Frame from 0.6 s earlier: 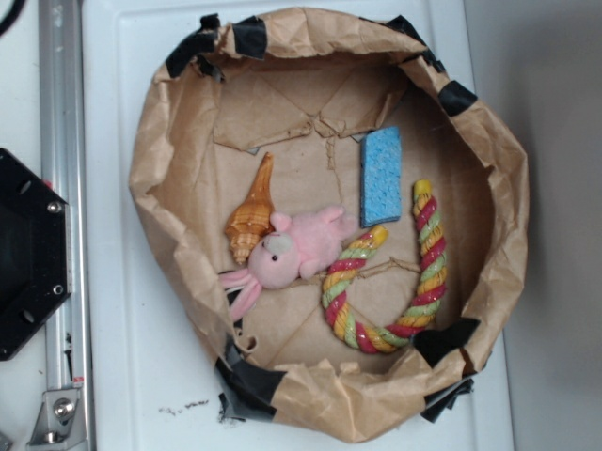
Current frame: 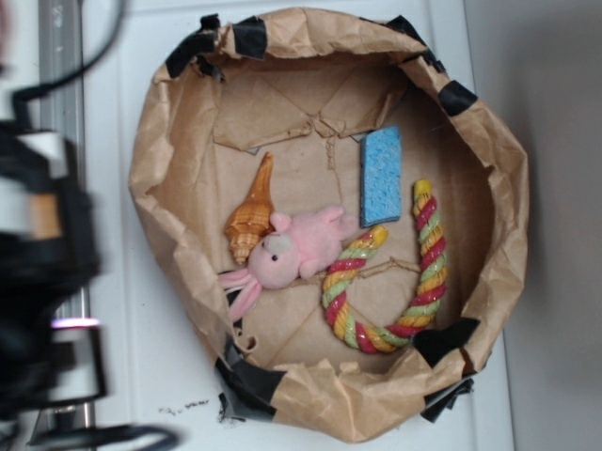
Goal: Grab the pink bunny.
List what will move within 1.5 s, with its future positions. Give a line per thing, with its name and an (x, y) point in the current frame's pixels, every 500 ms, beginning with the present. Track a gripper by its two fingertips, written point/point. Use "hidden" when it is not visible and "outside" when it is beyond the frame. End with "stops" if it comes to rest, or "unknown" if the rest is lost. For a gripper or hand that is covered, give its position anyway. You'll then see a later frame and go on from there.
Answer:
robot's right gripper: (47, 172)/(58, 311) (275, 159)/(316, 257) (301, 187)/(326, 263) (307, 234)/(316, 299)

